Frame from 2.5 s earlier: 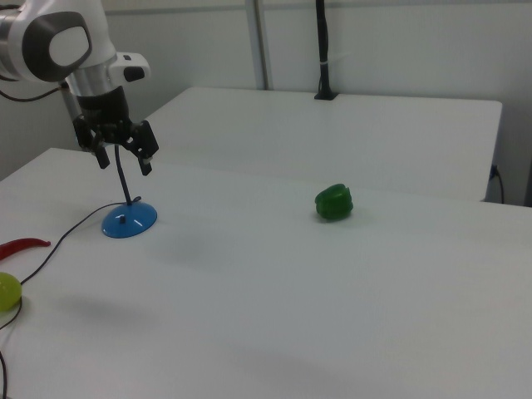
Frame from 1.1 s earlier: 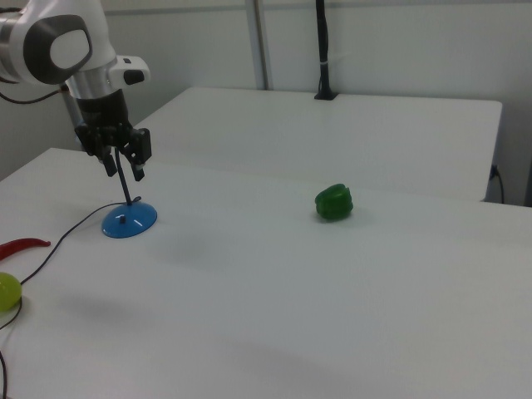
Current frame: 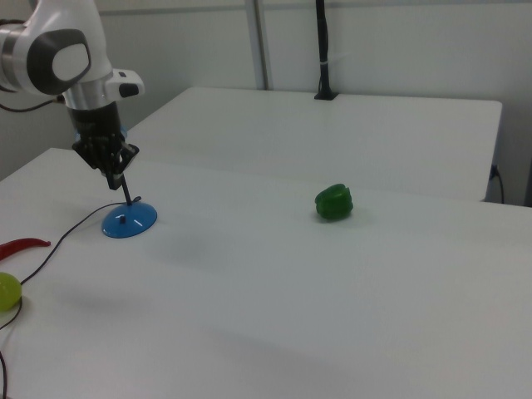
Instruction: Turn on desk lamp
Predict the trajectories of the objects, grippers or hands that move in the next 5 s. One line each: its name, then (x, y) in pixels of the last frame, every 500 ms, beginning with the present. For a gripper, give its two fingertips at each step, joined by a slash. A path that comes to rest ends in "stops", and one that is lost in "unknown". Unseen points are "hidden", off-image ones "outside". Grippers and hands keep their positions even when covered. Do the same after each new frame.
gripper: (117, 187)/(117, 187) (114, 205)/(114, 205) (120, 210)/(120, 210) (126, 214)/(125, 214) (128, 212)/(128, 212) (126, 215)/(126, 215) (128, 215)/(128, 215) (123, 214)/(123, 214) stops

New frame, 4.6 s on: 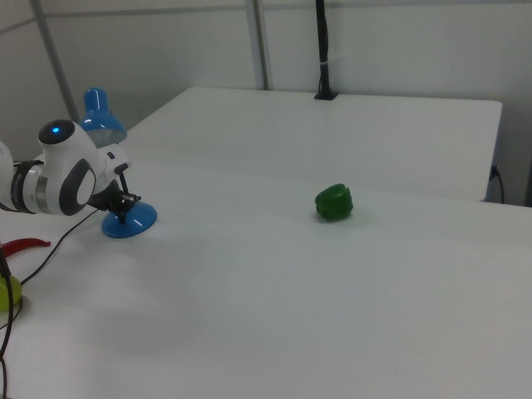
gripper: (123, 215)/(123, 215) (123, 215)/(122, 215) (123, 215)/(122, 215) (123, 215)/(123, 215) (123, 215)/(123, 215) (121, 214)/(121, 214) (122, 219)/(121, 219) (114, 224)/(108, 224) (123, 202)/(87, 197) (135, 175)/(96, 166) (149, 164)/(112, 155)

